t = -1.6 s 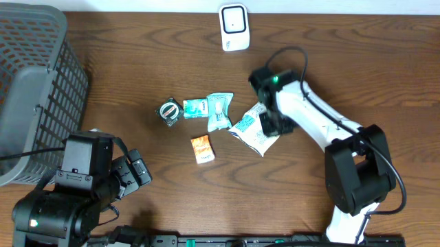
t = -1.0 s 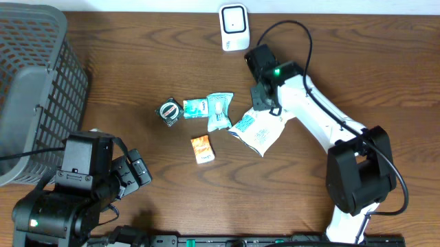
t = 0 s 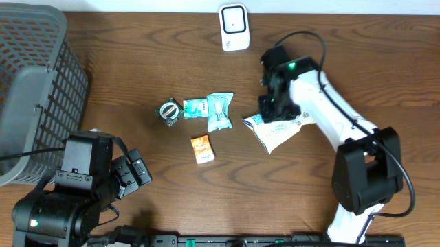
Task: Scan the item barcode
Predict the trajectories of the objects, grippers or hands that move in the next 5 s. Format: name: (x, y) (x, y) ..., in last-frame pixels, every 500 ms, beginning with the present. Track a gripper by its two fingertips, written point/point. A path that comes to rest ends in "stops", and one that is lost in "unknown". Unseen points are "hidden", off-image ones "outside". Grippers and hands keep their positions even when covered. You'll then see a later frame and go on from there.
robot's right gripper: (264, 121)/(277, 119) (243, 156)/(253, 153) (262, 135)/(267, 134) (303, 133)/(311, 133) (317, 127)/(318, 127) (294, 103)/(297, 103) (294, 103)/(299, 104) (280, 129)/(284, 130) (283, 136)/(288, 136) (273, 91)/(281, 91) (275, 91)/(290, 91)

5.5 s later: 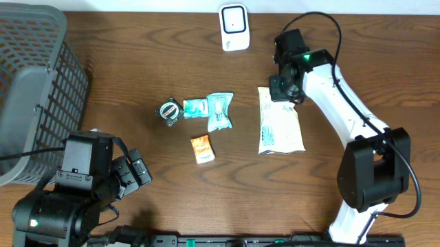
robot's right gripper: (281, 94)/(283, 94) (281, 107)/(282, 107) (282, 116)/(292, 116) (270, 153)/(278, 152) (276, 143)/(287, 142) (292, 119)/(309, 120) (282, 109)/(300, 111) (280, 109)/(298, 111) (280, 136)/(300, 137) (273, 136)/(294, 137) (271, 104)/(286, 104)

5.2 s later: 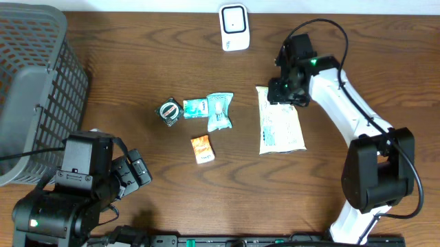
white snack bag with blue edges: (280, 119) (280, 119) (280, 119) (280, 119) (280, 119) (280, 119) (278, 119) (275, 121) (280, 122) (286, 124) (287, 126)
robot's right gripper: (269, 96)/(283, 96) (275, 95)/(291, 95) (281, 95)/(300, 95) (274, 125)/(284, 125) (280, 105)/(314, 105) (290, 113)/(318, 118) (277, 124)/(291, 128) (280, 131)/(280, 131) (293, 126)/(293, 126) (302, 118)/(302, 118) (301, 113)/(303, 113)

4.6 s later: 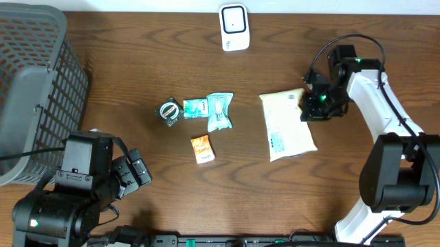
white snack bag with blue edges: (287, 125) (287, 126) (287, 126) (287, 122) (287, 118) (285, 114) (277, 109) (269, 104) stops
robot's right gripper: (303, 119)/(304, 119) (291, 113)/(293, 114) (264, 148)/(266, 148) (284, 142)/(310, 143) (301, 101)/(312, 104) (292, 148)/(297, 149) (302, 119)/(310, 121) (281, 98)/(290, 101) (279, 101)/(295, 106) (274, 99)/(301, 106) (273, 101)/(300, 108)

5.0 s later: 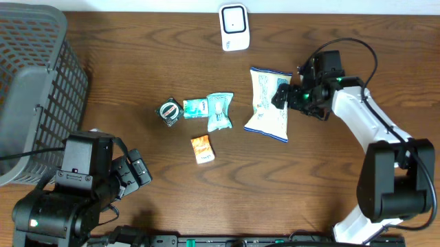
white snack bag with blue edges: (269, 104) (267, 105) (262, 106) (263, 106) (268, 107) (265, 112) (258, 116) (251, 117) (253, 95) (256, 68) (252, 62)
robot's right gripper: (273, 101)/(300, 108) (266, 106)/(291, 113) (264, 109)/(271, 111) (270, 112)/(270, 112) (273, 109)/(279, 111) (268, 114)/(289, 117) (259, 117)/(268, 118) (254, 119)/(254, 119) (262, 88)/(263, 88) (264, 65)/(264, 65) (248, 67)/(248, 66)

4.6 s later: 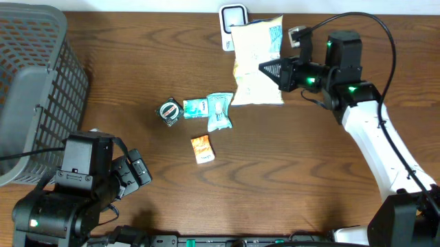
white snack bag with blue edges: (257, 62) (250, 62) (243, 62) (243, 62) (243, 62) (243, 63) (242, 64) (245, 68) (263, 80) (281, 92) (302, 97)
robot's right gripper: (260, 66)/(261, 66) (248, 67)/(248, 66) (248, 67)/(248, 66) (248, 67)/(248, 67) (248, 67)/(248, 67) (248, 67)/(248, 67) (247, 68)/(247, 68) (247, 69)/(247, 69) (251, 72)/(252, 72) (276, 96)/(277, 96) (313, 93)/(313, 93)

